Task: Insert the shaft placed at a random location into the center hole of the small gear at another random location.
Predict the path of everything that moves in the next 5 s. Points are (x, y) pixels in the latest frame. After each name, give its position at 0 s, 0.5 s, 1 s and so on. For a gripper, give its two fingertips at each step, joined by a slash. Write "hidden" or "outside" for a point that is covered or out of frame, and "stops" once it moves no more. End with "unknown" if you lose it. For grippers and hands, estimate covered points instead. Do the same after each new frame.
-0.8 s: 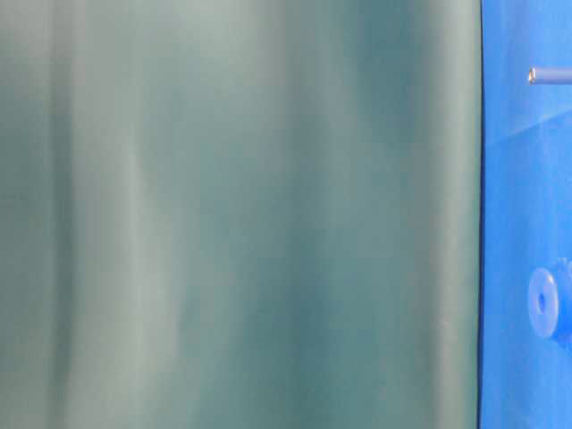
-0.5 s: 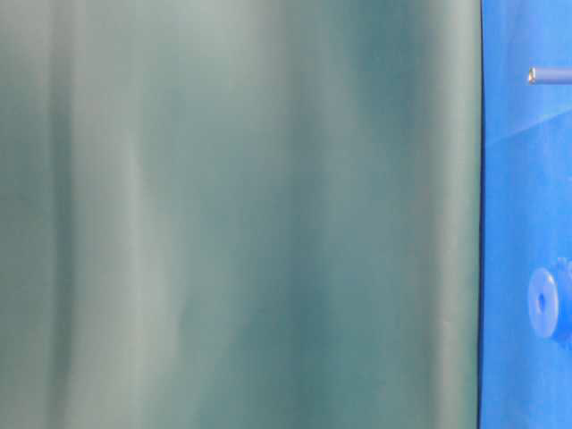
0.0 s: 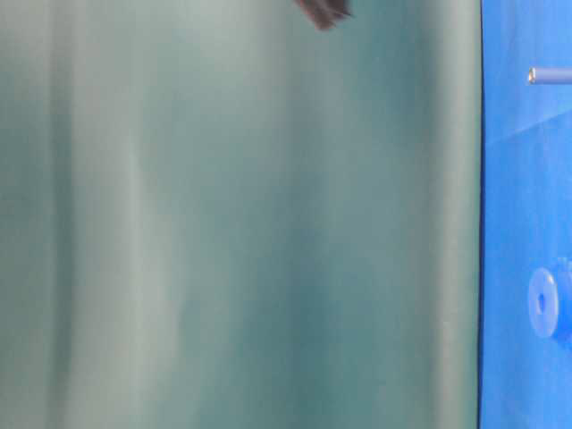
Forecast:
metal shaft: (563, 76) (563, 77) (563, 78) (551, 79) (519, 81) (454, 100) (465, 174) (476, 248) (492, 310) (496, 312) (474, 305)
black robot gripper: (347, 17)/(325, 29) (446, 56)/(420, 59) (545, 94)/(514, 90) (540, 101)/(520, 96) (498, 102)/(490, 98) (435, 123)/(427, 119) (445, 197)/(438, 193) (456, 271)/(449, 266) (472, 336)/(465, 330) (475, 342)/(468, 336) (454, 331)/(448, 326)

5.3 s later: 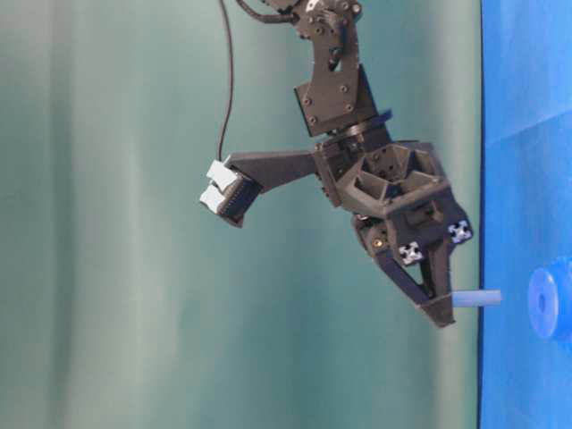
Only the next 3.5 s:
metal shaft: (467, 298) (508, 299) (482, 303) (486, 304) (521, 303) (556, 302) (560, 304) (564, 308)
black robot gripper: (449, 324)/(442, 319) (488, 331)/(482, 325) (462, 331)/(455, 326) (467, 332)/(460, 327) (504, 331)/(497, 326) (538, 329)/(530, 324) (539, 330)/(532, 325) (532, 337)/(517, 325)

